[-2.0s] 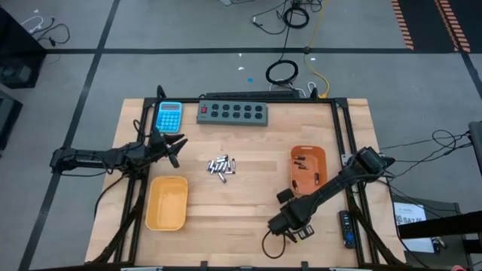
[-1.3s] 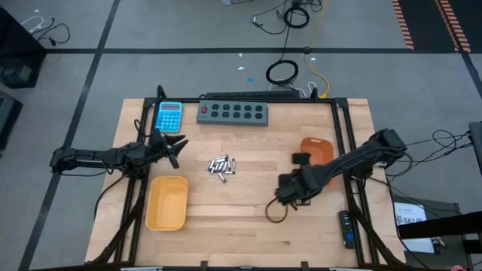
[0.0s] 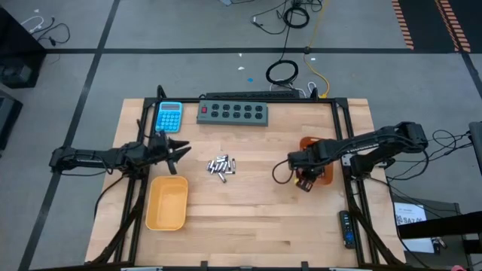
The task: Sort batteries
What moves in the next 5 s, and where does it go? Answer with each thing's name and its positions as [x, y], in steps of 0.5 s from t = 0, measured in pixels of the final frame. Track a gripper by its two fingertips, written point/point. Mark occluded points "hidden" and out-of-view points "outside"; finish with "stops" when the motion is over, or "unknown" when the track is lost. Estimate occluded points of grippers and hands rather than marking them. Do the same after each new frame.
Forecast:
yellow tray: [167, 202] [167, 202] [167, 202] [167, 202] [167, 202] [168, 201] [172, 190] [175, 179] stops
robot's left gripper: [190, 143]/[191, 148] [194, 139]/[196, 145] [195, 152]/[197, 158] [186, 162]/[189, 169] [181, 174]/[183, 182] [177, 173]/[179, 181] [180, 159]/[182, 167] [178, 149]/[180, 157] [207, 153]/[210, 160] [222, 163]/[223, 175] [221, 169]/[220, 179]
robot's right gripper: [306, 179]/[308, 176] [293, 163]/[295, 158] [257, 162]/[258, 157] [236, 155]/[238, 150] [241, 148]/[243, 143] [241, 150]/[243, 145] [240, 152]/[242, 147] [241, 152]/[242, 147] [241, 153]/[243, 148] [244, 150]/[245, 145] [255, 137]/[258, 133]

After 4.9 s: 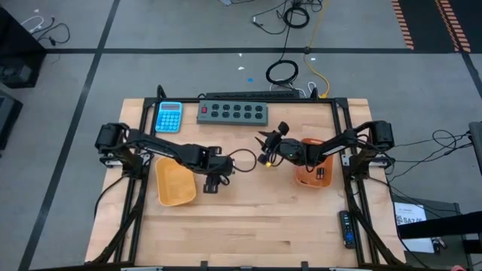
silver battery: [222, 178] hidden hidden hidden hidden hidden [174, 188] [174, 192] [176, 198] stops
robot's left gripper: [221, 168]/[220, 177] [224, 174]/[221, 184] [224, 176]/[220, 184] [222, 182]/[221, 183] [212, 177]/[212, 179] [189, 175]/[191, 178] [189, 165]/[193, 173] [200, 157]/[205, 166] [208, 151]/[212, 159] [221, 144]/[224, 152] [223, 150]/[225, 158]

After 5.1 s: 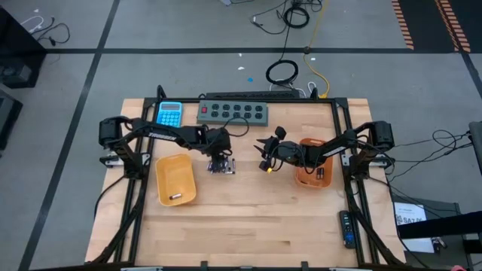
robot's left gripper: [222, 150]/[224, 159] [222, 150]/[223, 158] [220, 154]/[221, 160] [220, 155]/[221, 157] [194, 164]/[195, 166] [183, 161]/[188, 170] [210, 151]/[213, 160] [218, 155]/[220, 163] stops

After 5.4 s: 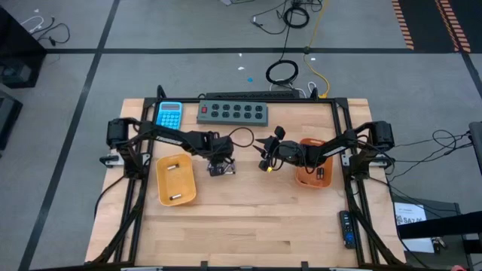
robot's left gripper: [220, 155]/[221, 157] [201, 159]/[201, 161] [194, 164]/[195, 166] [179, 177]/[180, 179] [170, 176]/[174, 182] [179, 170]/[183, 177] [189, 165]/[192, 172] [200, 163]/[203, 170] [207, 160]/[210, 167] [208, 158]/[210, 165] [206, 156]/[207, 163]

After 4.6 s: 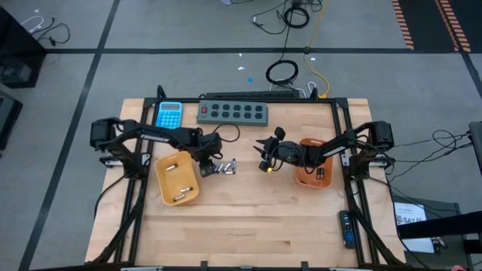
silver battery: [178, 198] [178, 198] [177, 199] [174, 200] [166, 201] stops
silver battery: [187, 189] [187, 189] [185, 190] [182, 192] [175, 198] stops
robot's left gripper: [208, 158]/[210, 165] [205, 156]/[206, 163] [198, 160]/[198, 168] [195, 171]/[194, 179] [197, 166]/[196, 174] [197, 163]/[195, 169] [200, 159]/[200, 160] [185, 173]/[185, 174] [171, 178]/[171, 181] [172, 173]/[172, 178] [171, 165]/[173, 171]

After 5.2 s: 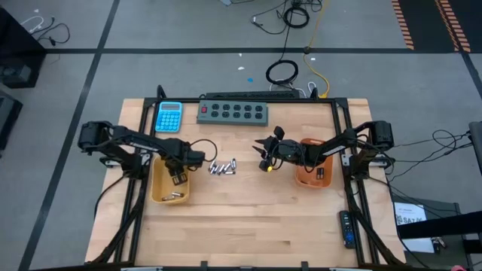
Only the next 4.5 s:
yellow tray: [170, 178] [178, 171] [185, 164] [192, 158] [185, 161] stops
silver battery: [178, 194] hidden hidden hidden hidden hidden hidden hidden [195, 161] [195, 161]
robot's left gripper: [173, 163]/[175, 169] [183, 156]/[185, 162] [196, 140]/[196, 146] [189, 145]/[189, 151] [185, 147]/[182, 152] [205, 145]/[204, 151] [214, 147]/[214, 153] [206, 141]/[206, 147] [213, 154]/[213, 165] [213, 161]/[213, 170]

